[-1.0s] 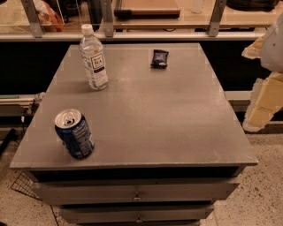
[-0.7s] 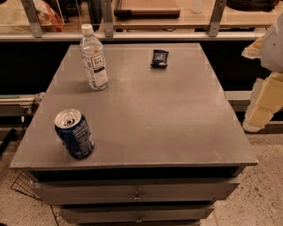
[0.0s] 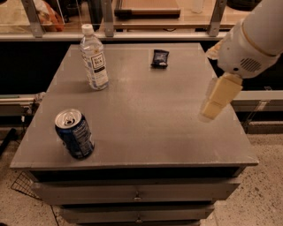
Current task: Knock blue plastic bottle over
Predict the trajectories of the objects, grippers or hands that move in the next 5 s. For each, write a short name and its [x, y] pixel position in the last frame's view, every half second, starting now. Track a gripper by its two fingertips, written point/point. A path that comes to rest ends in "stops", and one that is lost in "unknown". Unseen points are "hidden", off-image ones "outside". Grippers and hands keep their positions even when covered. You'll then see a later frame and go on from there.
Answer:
clear plastic bottle with white cap: [94, 60] [94, 60] [94, 60] [94, 60] [94, 60] [94, 60] [92, 60] [94, 58] [101, 52] [111, 33] [126, 35]
robot gripper with yellow fingers: [204, 119]/[207, 54] [165, 109]/[174, 49] [164, 107]/[173, 49] [135, 97]/[147, 48] [106, 87]/[120, 46] [84, 77]/[99, 46] [76, 69]/[86, 50] [74, 61]/[81, 50] [83, 53]/[89, 44] [93, 35]/[99, 28] [110, 41]/[115, 33]

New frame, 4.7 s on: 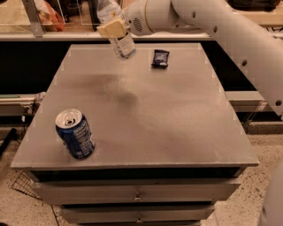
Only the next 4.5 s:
clear plastic bottle with white cap: [116, 26] [131, 39] [143, 61] [148, 83] [149, 93] stops
robot gripper with yellow fingers: [98, 30]/[104, 23] [116, 47]/[121, 38] [132, 72]/[135, 59] [140, 95]/[141, 80] [142, 107]/[143, 90] [142, 110]/[141, 88] [145, 114]/[142, 83] [152, 115]/[146, 77] [166, 110]/[165, 64] [177, 105]/[180, 55]

